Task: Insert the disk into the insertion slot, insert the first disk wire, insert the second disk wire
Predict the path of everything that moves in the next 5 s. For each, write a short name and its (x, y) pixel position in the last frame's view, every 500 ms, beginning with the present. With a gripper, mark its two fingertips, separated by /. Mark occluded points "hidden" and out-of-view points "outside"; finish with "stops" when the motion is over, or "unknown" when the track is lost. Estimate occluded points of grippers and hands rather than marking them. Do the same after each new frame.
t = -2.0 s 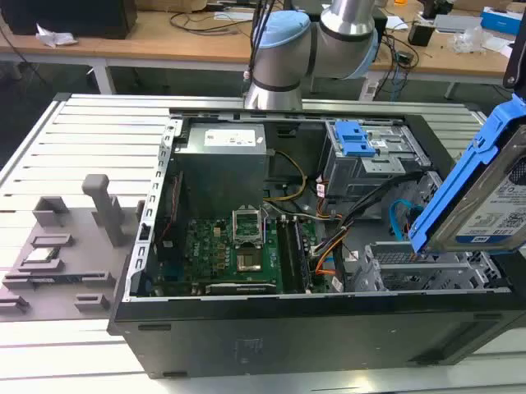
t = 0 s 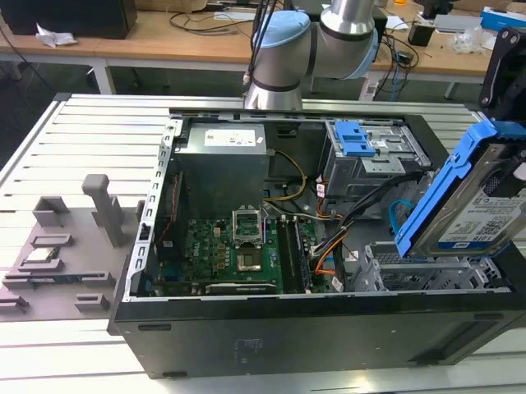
hard disk in blue caddy: (487, 195) (477, 196) (467, 198) (461, 203) (455, 209) (449, 214) (443, 219) (440, 223) (436, 227) (414, 264) (404, 279)
black two-finger gripper: (499, 193)/(494, 184) (486, 195)/(482, 186) (473, 198)/(469, 189) (468, 202)/(464, 193) (462, 207)/(458, 198) (456, 211)/(453, 202) (450, 216)/(447, 207) (447, 220)/(444, 211) (444, 224)/(441, 215) (444, 222)/(435, 206) (443, 220)/(432, 202)

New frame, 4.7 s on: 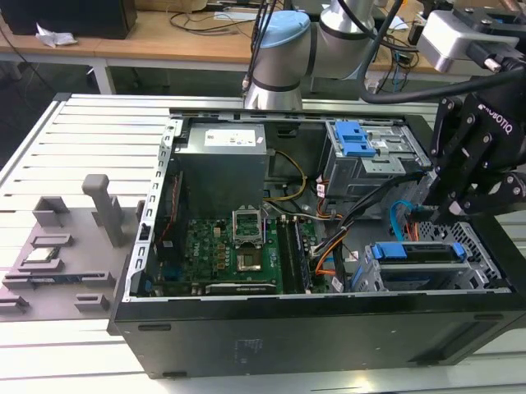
black two-finger gripper: (444, 222)/(433, 202) (443, 219)/(431, 202) (442, 218)/(431, 202) (442, 218)/(431, 202) (445, 218)/(434, 203) (448, 219)/(437, 205) (451, 219)/(441, 206) (444, 213)/(435, 201) (437, 209)/(430, 197) stops

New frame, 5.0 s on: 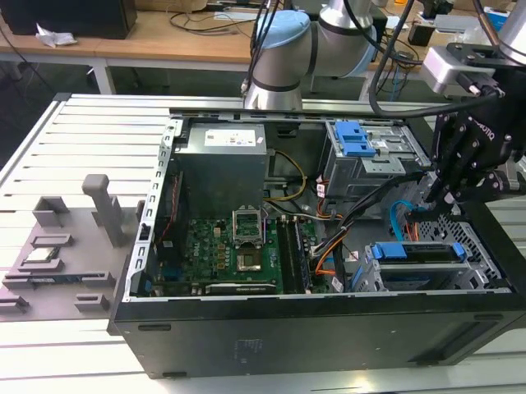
red-orange power wire with black plug: (417, 223) (417, 223) (418, 224) (418, 224) (418, 225) (420, 227) (424, 231) (427, 235) stops
black two-finger gripper: (438, 213)/(431, 200) (434, 217)/(429, 206) (432, 220)/(427, 211) (431, 221)/(427, 213) (430, 222)/(427, 215) (431, 226)/(428, 219) (436, 235)/(432, 227) (439, 241)/(436, 234) (442, 245)/(438, 238) (442, 247)/(438, 240) (441, 250)/(437, 242)

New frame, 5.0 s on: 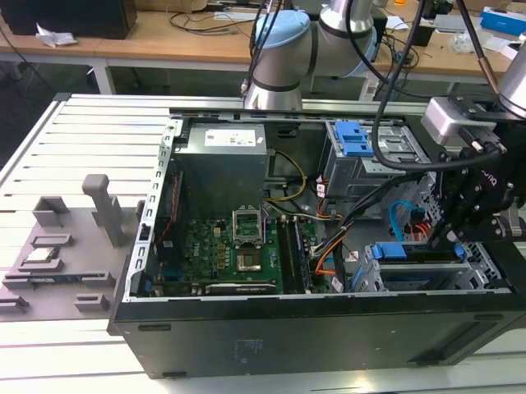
black two-finger gripper: (441, 250)/(437, 242) (440, 251)/(436, 243) (443, 246)/(438, 238) (451, 233)/(445, 223) (454, 227)/(448, 217) (456, 225)/(449, 215) (456, 226)/(450, 216) (446, 224)/(439, 214) (436, 223)/(428, 211) (425, 221)/(417, 209) (419, 223)/(412, 210)

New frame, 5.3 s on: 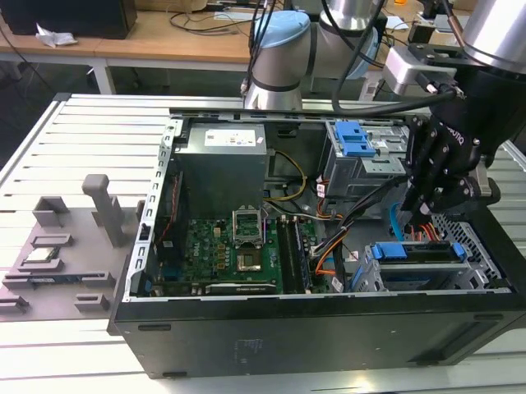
blue SATA data cable: (402, 216) (402, 216) (403, 218) (404, 222) (405, 223) stops
black two-finger gripper: (416, 224)/(409, 212) (415, 223)/(411, 214) (415, 227)/(411, 219) (414, 236)/(411, 227) (416, 240)/(413, 233) (418, 243)/(415, 236) (420, 245)/(417, 238) stops

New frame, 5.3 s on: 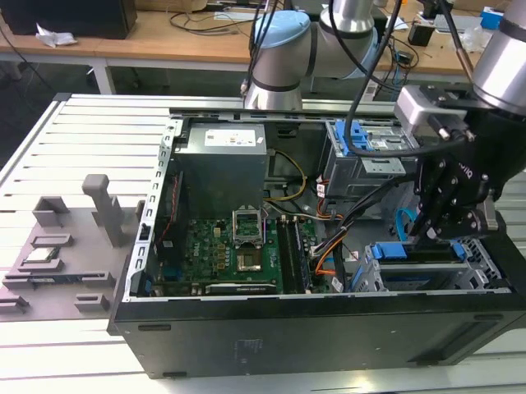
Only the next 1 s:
black two-finger gripper: (423, 247)/(417, 236) (428, 226)/(422, 216) (431, 213)/(426, 204)

